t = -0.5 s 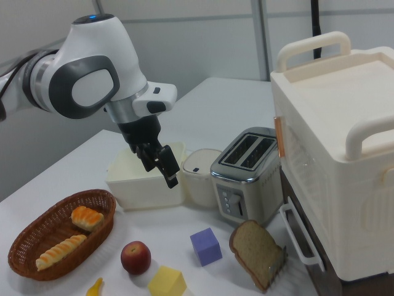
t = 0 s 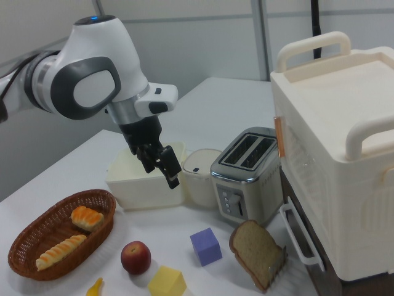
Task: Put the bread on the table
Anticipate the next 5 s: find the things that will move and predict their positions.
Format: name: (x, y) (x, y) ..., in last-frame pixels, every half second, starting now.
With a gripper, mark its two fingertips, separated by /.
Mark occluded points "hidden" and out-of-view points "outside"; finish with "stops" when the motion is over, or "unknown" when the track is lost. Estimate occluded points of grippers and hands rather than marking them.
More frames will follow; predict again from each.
gripper: (175, 186)/(154, 172) (175, 186)/(154, 173) (175, 186)/(153, 172) (175, 186)/(153, 172) (158, 188)/(138, 175) (110, 194)/(91, 186) (87, 205)/(70, 201) (96, 216)/(83, 215) (95, 213)/(83, 212) (72, 228)/(59, 227) (66, 247)/(52, 248)

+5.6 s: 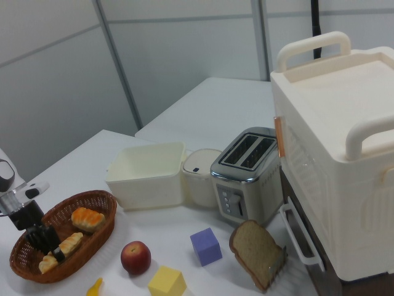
long striped bread roll: (61, 253) (62, 238) (82, 221) (126, 201) (146, 216) (161, 237) (174, 254) stops
gripper: (61, 260)/(53, 260) (60, 258)/(57, 258) (64, 222)/(62, 221) (120, 208)/(118, 207) (147, 207)/(144, 205) (149, 205)/(137, 198) (156, 200)/(144, 194) (181, 188)/(162, 174) (172, 183)/(152, 167) (169, 182)/(149, 165) (170, 182)/(148, 166)

